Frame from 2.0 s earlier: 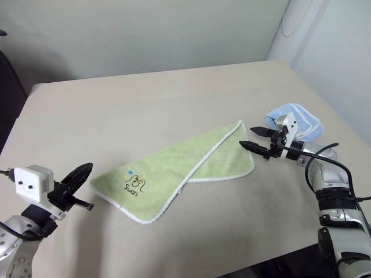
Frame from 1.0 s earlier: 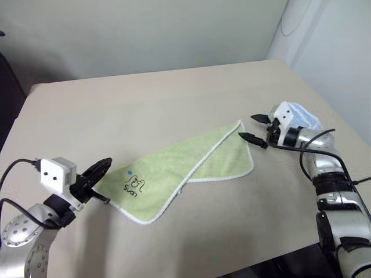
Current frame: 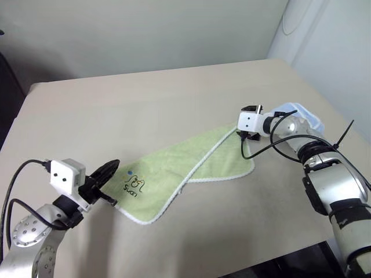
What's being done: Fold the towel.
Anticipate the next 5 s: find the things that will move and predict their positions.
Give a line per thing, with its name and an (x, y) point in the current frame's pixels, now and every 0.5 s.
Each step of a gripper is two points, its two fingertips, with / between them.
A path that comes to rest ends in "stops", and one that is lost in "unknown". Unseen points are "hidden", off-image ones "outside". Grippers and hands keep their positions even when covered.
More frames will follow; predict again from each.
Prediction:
green towel: (176, 169) (176, 169) (176, 169) (176, 169) (176, 169) (176, 169) (176, 168) (177, 167) (187, 162) (181, 114) (172, 90)
left gripper: (118, 160)/(120, 161) (120, 158)/(122, 159) (123, 163)/(125, 164) (134, 183)/(135, 193) (146, 203)/(146, 221) (153, 213)/(152, 234) (151, 209)/(151, 222) (149, 205)/(149, 211) (134, 156)/(134, 159) (103, 68)/(105, 70) (81, 76)/(82, 78)
right gripper: (237, 133)/(241, 110) (234, 133)/(237, 114) (235, 127)/(235, 125) (237, 127)/(237, 125) (238, 127)/(239, 125) (239, 127)/(240, 124) (239, 126)/(239, 123) (239, 125)/(239, 123) (243, 121)/(243, 119) (263, 83)/(263, 81) (279, 61)/(279, 58)

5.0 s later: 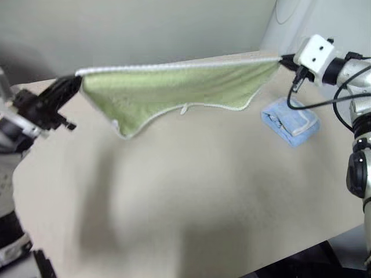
green towel: (172, 90) (180, 140) (188, 149) (184, 147) (170, 85) (172, 123) (185, 153) (180, 155) (182, 153) stops
left gripper: (81, 76)/(82, 78) (97, 139)/(98, 141) (109, 150)/(109, 152) (112, 133)/(113, 135) (66, 46)/(67, 48) (74, 128)/(75, 130) (94, 175)/(95, 176) (92, 162)/(97, 164) (90, 161)/(105, 164) (86, 162)/(108, 165) (87, 152)/(112, 160)
right gripper: (279, 61)/(279, 58) (270, 127)/(270, 124) (263, 133)/(263, 131) (256, 122)/(256, 119) (264, 58)/(265, 56) (270, 116)/(270, 114) (268, 140)/(268, 138) (251, 130)/(253, 125) (245, 128)/(252, 117) (243, 122)/(253, 108) (250, 120)/(257, 119)

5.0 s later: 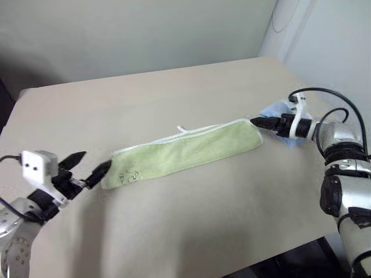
green towel: (183, 152) (180, 152) (177, 153) (177, 153) (188, 149) (190, 148) (184, 149) (183, 151) stops
left gripper: (87, 152)/(112, 160) (120, 152)/(141, 163) (122, 152)/(144, 163) (122, 154)/(144, 164) (121, 154)/(144, 164) (123, 151)/(145, 161) (117, 151)/(139, 157) (108, 151)/(129, 153) (99, 152)/(119, 149) (122, 174)/(124, 174) (141, 173)/(142, 176)
right gripper: (250, 120)/(257, 119) (256, 138)/(265, 149) (247, 130)/(256, 143) (242, 135)/(245, 138) (254, 130)/(255, 132) (235, 122)/(236, 123) (214, 131)/(215, 133) (208, 134)/(210, 136) (203, 137)/(204, 138) (200, 134)/(202, 133) (200, 115)/(202, 114)

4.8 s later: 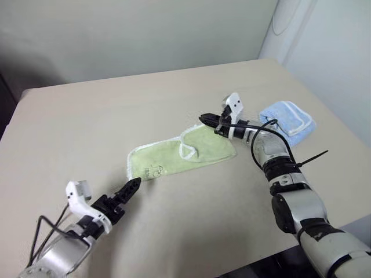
green towel: (182, 153) (186, 152) (180, 152) (166, 150) (175, 146) (181, 148) (181, 150) stops
left gripper: (140, 178)/(140, 181) (143, 166)/(144, 168) (132, 165)/(133, 167) (116, 150)/(117, 152) (164, 130)/(165, 132) (192, 145)/(198, 149) (185, 136)/(198, 140) (174, 133)/(181, 136) (170, 142)/(170, 144) (167, 146)/(166, 149) (164, 151)/(162, 154)
right gripper: (199, 118)/(201, 116) (201, 112)/(203, 110) (202, 109)/(205, 108) (205, 110)/(207, 108) (209, 109)/(211, 107) (215, 109)/(217, 108) (215, 109)/(217, 108) (197, 125)/(199, 124) (189, 133)/(191, 132) (194, 129)/(195, 128) (198, 125)/(200, 125)

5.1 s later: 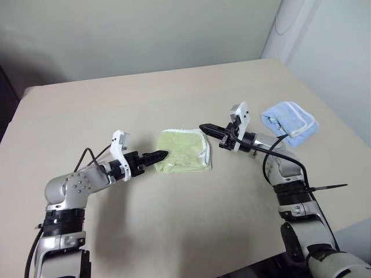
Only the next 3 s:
green towel: (183, 151) (187, 151) (171, 144) (93, 128) (39, 163) (38, 165) (44, 162)
left gripper: (169, 152)/(167, 155) (177, 153)/(176, 155) (160, 146)/(160, 148) (83, 131)/(84, 133) (39, 169)/(41, 171) (32, 165)/(32, 172) (8, 157)/(12, 163)
right gripper: (199, 126)/(201, 125) (200, 127)/(202, 126) (201, 125)/(203, 124) (204, 122)/(206, 122) (204, 123)/(206, 122) (208, 126)/(209, 125) (217, 127)/(219, 127)

